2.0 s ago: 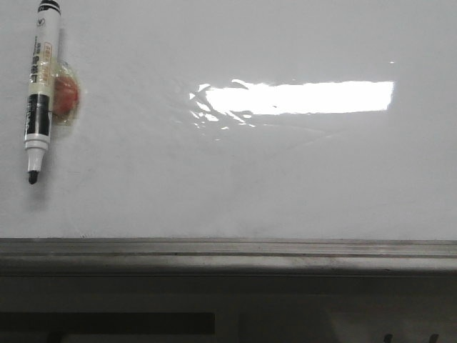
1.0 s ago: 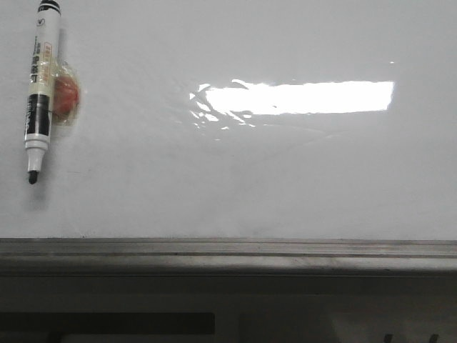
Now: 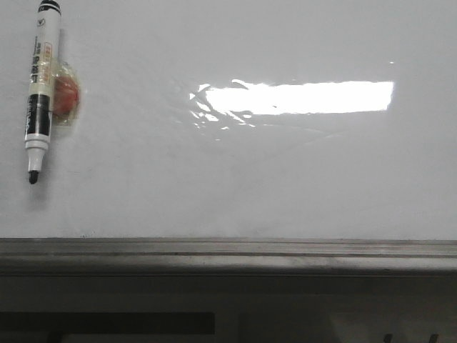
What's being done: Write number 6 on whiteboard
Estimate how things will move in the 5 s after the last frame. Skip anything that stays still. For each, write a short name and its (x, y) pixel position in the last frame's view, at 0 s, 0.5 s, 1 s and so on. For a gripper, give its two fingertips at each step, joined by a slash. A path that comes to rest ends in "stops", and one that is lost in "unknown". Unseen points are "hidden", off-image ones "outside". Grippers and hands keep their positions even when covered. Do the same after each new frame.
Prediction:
black whiteboard marker with taped red magnet: (44, 89) (44, 89) (44, 89) (44, 89) (44, 89) (44, 89) (44, 89) (44, 89) (44, 89) (48, 90) (67, 104)
left gripper: outside outside outside outside outside outside outside outside (69, 129)/(11, 134) (78, 108)/(47, 114) (83, 133)/(63, 140)

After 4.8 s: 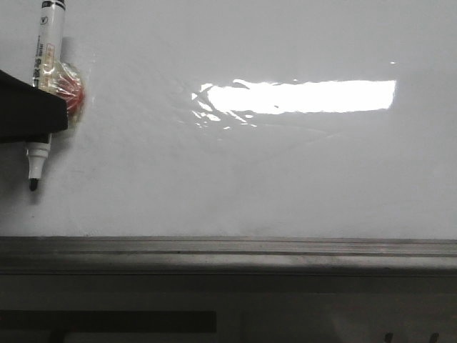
black whiteboard marker with taped red magnet: (47, 91) (98, 124) (139, 118) (160, 116) (167, 115) (172, 113) (175, 91) (179, 56) (183, 59) (188, 53) (205, 38)
left gripper: (66, 114)/(49, 121) (108, 161)/(84, 168) (134, 173)/(112, 158) (145, 184)/(126, 156) (149, 187)/(132, 155) (155, 180)/(137, 148) (103, 122)/(87, 101) (13, 32)/(0, 29) outside outside outside
right gripper: outside outside outside (401, 41)/(446, 46) (278, 50)/(332, 61) (169, 72)/(223, 79) (159, 57)/(207, 61) (174, 16)/(216, 21) (177, 19)/(219, 24) (181, 14)/(222, 19) (186, 6)/(228, 11)

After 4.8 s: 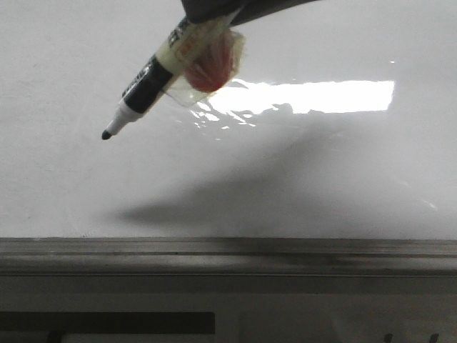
black whiteboard marker with taped red magnet: (193, 44) (222, 28) (250, 13) (277, 9) (297, 56) (234, 72) (232, 85) (224, 116) (228, 121) (236, 134) (239, 141)
left gripper: outside outside outside outside outside outside outside outside (60, 153)/(45, 106) (208, 205)/(173, 149) (231, 216)/(199, 171)
right gripper: (186, 6)/(228, 11) outside outside outside (298, 32)/(328, 37) (223, 42)/(256, 47) (220, 48)/(259, 53) (209, 79)/(250, 80) (212, 85)/(254, 85) (219, 100)/(260, 98) (221, 107)/(263, 105)

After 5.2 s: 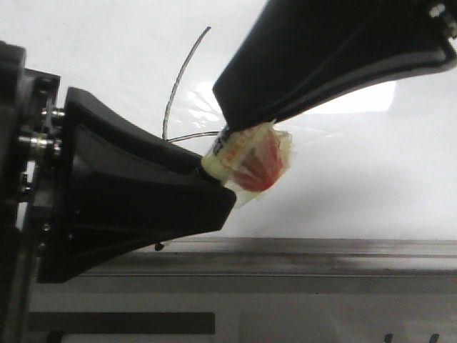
black whiteboard marker with taped red magnet: (239, 143) (180, 131) (122, 120) (88, 109) (91, 98) (94, 91) stops
left gripper: (228, 211)/(200, 175) (181, 186)/(153, 164) (133, 160)/(107, 153) (106, 128)/(75, 135) (107, 87)/(68, 108) (27, 11)/(39, 0) outside outside outside outside outside
right gripper: (222, 109)/(264, 107) (252, 72)/(268, 66) (282, 35)/(272, 25) (298, 11)/(272, 0) (294, 5)/(263, 0) outside outside outside outside outside outside

